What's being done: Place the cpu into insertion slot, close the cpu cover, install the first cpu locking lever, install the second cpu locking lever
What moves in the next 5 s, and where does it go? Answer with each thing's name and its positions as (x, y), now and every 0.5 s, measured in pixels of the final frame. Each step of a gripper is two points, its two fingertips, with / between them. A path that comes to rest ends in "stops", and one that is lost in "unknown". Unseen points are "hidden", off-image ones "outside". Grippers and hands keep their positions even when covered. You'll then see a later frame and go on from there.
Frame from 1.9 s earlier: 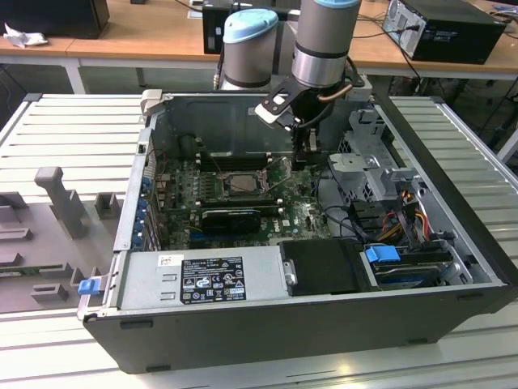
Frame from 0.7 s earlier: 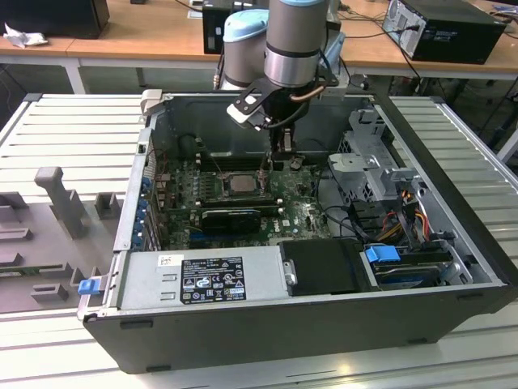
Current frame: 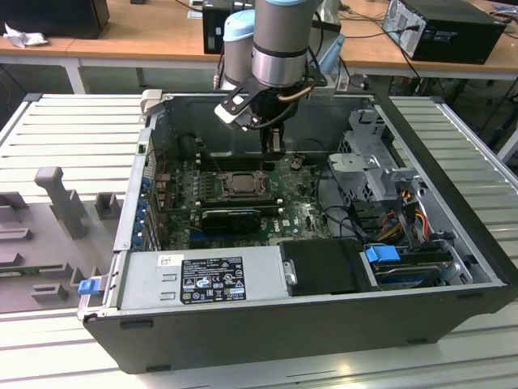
gripper: (267, 178)/(267, 178) (264, 183)/(264, 183) (260, 183)/(260, 183) (253, 183)/(252, 183) (247, 184)/(247, 183) (246, 184)/(246, 183) (245, 181)/(245, 181) (246, 168)/(246, 168) (247, 162)/(247, 162) stops

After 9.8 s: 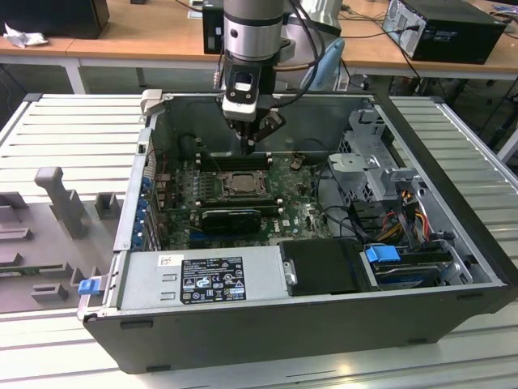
metal cpu locking lever: (211, 158) (211, 158) (211, 158) (211, 158) (211, 158) (211, 158) (211, 158) (211, 158) (211, 158) (214, 158) (222, 160)
gripper: (246, 162)/(246, 162) (246, 162)/(246, 162) (246, 162)/(246, 162) (246, 162)/(246, 162) (246, 162)/(246, 162) (244, 164)/(243, 164) (230, 167)/(230, 167) (207, 170)/(207, 170) (196, 167)/(196, 167) (199, 160)/(199, 160) (211, 160)/(211, 160)

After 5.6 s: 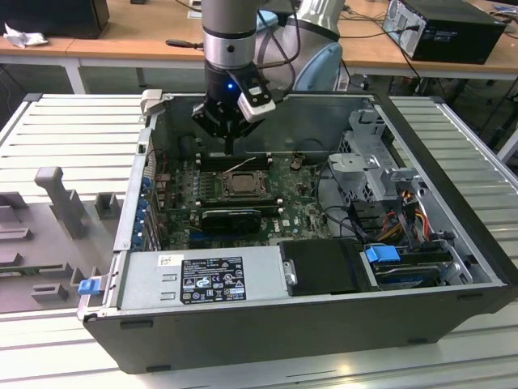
gripper: (228, 160)/(227, 160) (229, 162)/(228, 162) (232, 166)/(232, 166) (238, 168)/(238, 168) (244, 170)/(244, 170) (246, 172)/(246, 172) (248, 174)/(248, 174) stops

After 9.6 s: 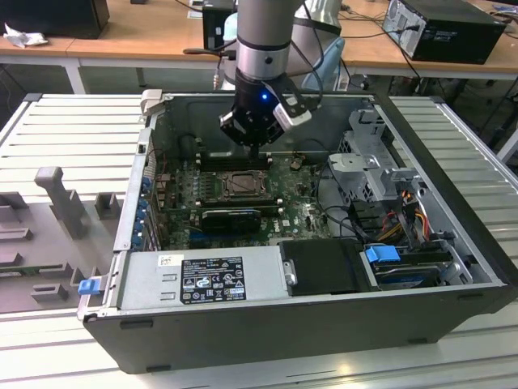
gripper: (252, 168)/(252, 168) (253, 172)/(253, 172) (253, 175)/(253, 175) (254, 181)/(254, 181) (256, 189)/(255, 189) (254, 194)/(253, 194) (243, 196)/(243, 196) (233, 198)/(233, 198) (231, 205)/(230, 205) stops

